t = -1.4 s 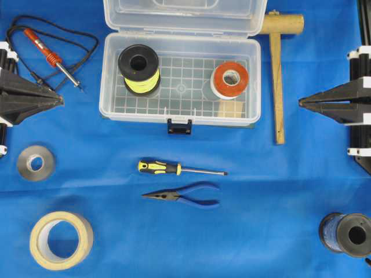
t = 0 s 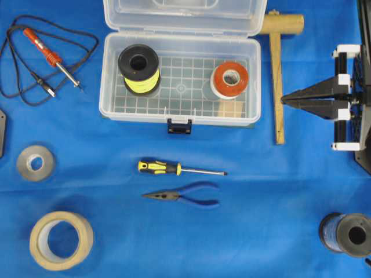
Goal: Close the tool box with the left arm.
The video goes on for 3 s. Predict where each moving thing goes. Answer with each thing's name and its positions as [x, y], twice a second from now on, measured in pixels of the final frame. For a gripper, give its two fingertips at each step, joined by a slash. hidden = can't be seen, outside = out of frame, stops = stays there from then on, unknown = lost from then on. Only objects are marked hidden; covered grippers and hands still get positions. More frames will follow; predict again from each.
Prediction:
clear plastic tool box: [182, 63] [182, 63] [182, 63] [183, 63] [183, 65] [182, 70] [181, 72]
robot's left gripper: outside outside outside outside/[168, 14] [151, 43]/[155, 86] [145, 108]/[143, 153] [105, 89]/[98, 141]
robot's right gripper: [295, 108]/[295, 101] [292, 109]/[292, 102] [291, 107]/[291, 100] [291, 100]/[292, 93] [291, 96]/[292, 89] stops

